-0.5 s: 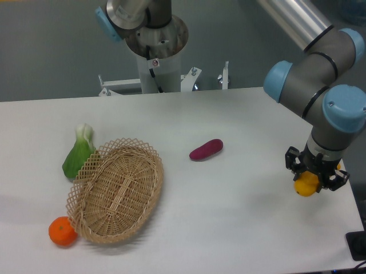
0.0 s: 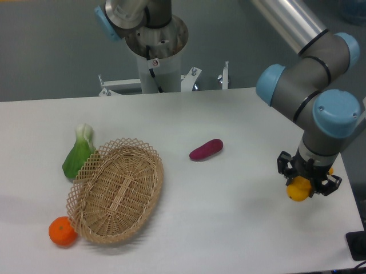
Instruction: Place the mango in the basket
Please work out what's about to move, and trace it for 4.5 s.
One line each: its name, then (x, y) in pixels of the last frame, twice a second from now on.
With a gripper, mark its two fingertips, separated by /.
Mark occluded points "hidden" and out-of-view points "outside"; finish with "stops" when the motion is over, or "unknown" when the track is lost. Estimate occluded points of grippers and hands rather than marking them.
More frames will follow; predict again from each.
yellow mango: (309, 183) (264, 189) (219, 194) (174, 196) (129, 188) (116, 194) stops
gripper: (308, 192)/(293, 185) (287, 201)/(273, 194) (231, 209)/(218, 201) (158, 206)/(148, 196) (116, 197)/(106, 185) (113, 200)/(94, 175) (151, 202)/(129, 180) (213, 204)/(187, 182) (279, 198)/(250, 178) (322, 196)/(290, 175)

